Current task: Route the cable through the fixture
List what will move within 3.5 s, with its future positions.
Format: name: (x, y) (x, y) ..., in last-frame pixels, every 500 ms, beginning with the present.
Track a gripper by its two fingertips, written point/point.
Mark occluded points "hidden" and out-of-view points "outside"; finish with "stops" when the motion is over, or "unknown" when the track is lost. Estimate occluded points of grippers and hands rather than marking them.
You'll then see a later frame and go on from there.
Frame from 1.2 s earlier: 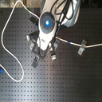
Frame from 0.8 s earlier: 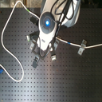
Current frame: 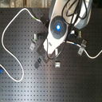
robot's right gripper: (56, 40)/(56, 39) (56, 39)/(56, 38) (55, 38)/(56, 38) (55, 38)/(56, 38) (56, 39)/(57, 39) (55, 37)/(55, 37) (54, 36)/(54, 37) (55, 35)/(55, 36)

